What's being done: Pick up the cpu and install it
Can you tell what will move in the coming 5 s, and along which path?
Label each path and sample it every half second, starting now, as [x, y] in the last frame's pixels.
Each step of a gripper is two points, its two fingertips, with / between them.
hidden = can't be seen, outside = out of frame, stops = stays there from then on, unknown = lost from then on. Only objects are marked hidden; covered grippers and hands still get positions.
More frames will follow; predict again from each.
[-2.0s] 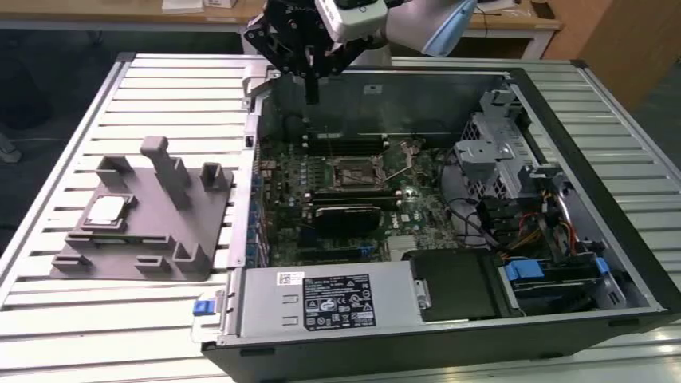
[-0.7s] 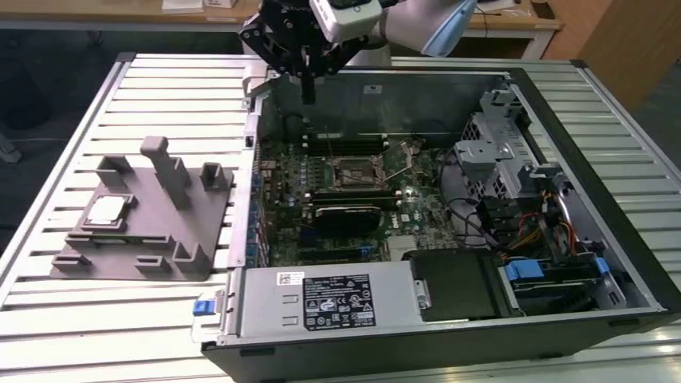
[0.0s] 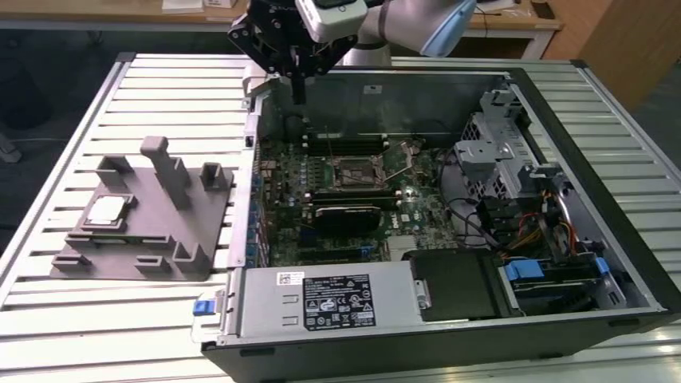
gripper: [303, 110]/[303, 110] [296, 110]/[295, 110] [289, 110]/[288, 110] [280, 110]/[280, 110] [272, 110]/[271, 110] [263, 110]/[263, 110] [255, 110]/[254, 110] [246, 110]/[246, 110] [238, 110]/[237, 110] [230, 110]/[229, 110] [221, 110]/[220, 110]

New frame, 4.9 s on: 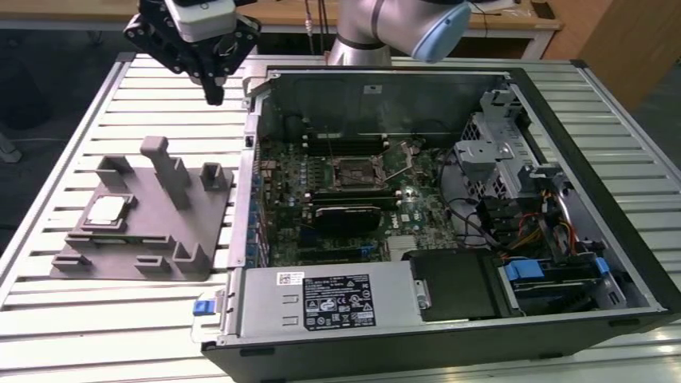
gripper: [223, 110]/[222, 110] [214, 110]/[213, 110] [206, 110]/[205, 110] [197, 111]/[196, 111] [192, 113]/[191, 113] [186, 116]/[186, 116] [180, 118]/[180, 118] [175, 121]/[174, 121] [170, 123]/[170, 123] [165, 126]/[165, 126] [160, 129]/[160, 129]

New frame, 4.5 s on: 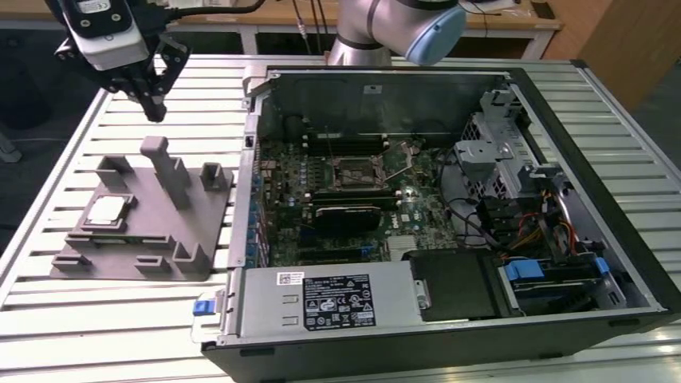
gripper: [165, 126]/[165, 126] [160, 129]/[160, 129] [154, 131]/[153, 131] [148, 134]/[147, 134] [142, 136]/[142, 136] [137, 137]/[136, 137] [131, 139]/[131, 139] [126, 141]/[126, 141] [121, 142]/[121, 142] [116, 144]/[116, 144] [111, 145]/[111, 145]

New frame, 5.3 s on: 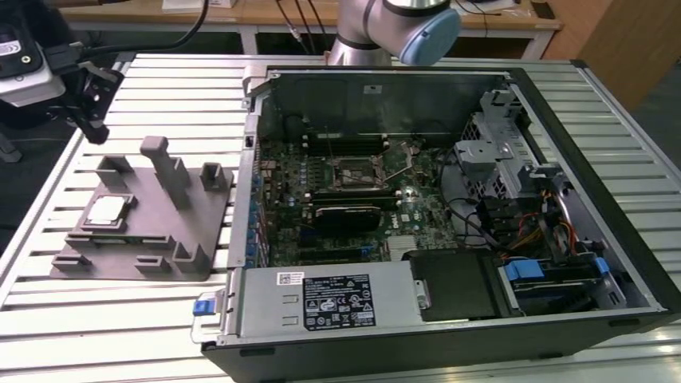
gripper: [109, 146]/[108, 146] [106, 149]/[105, 149] [106, 153]/[106, 153] [107, 157]/[107, 157] [109, 161]/[108, 161] [109, 161]/[108, 161] [109, 162]/[109, 162] [110, 163]/[109, 163] [110, 165]/[110, 165] stops

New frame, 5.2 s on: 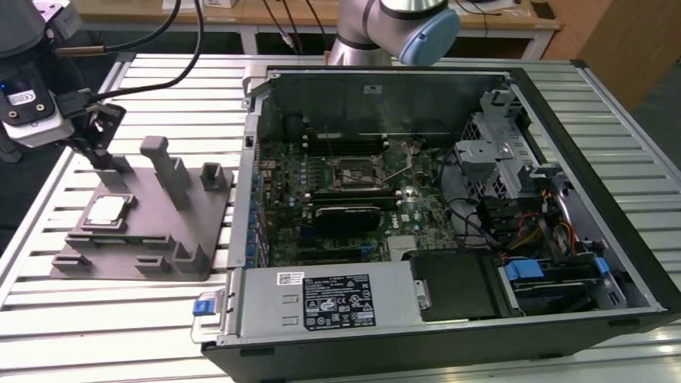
gripper: [111, 170]/[111, 170] [111, 172]/[111, 172] [111, 174]/[111, 174] [111, 177]/[111, 177] [111, 179]/[111, 179] [112, 181]/[111, 181] [112, 183]/[112, 183] [113, 185]/[112, 185] [114, 187]/[113, 187] stops

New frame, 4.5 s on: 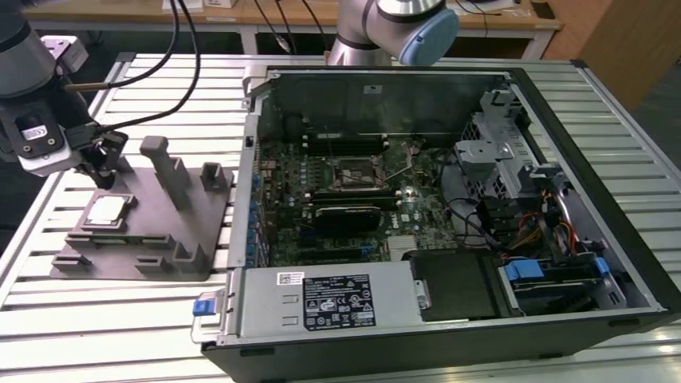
gripper: [114, 189]/[114, 189] [114, 190]/[114, 190] [115, 192]/[114, 192] [115, 194]/[115, 193] [115, 196]/[115, 196] [114, 200]/[114, 200] [112, 203]/[112, 203] [110, 206]/[110, 206] [109, 209]/[109, 208] stops

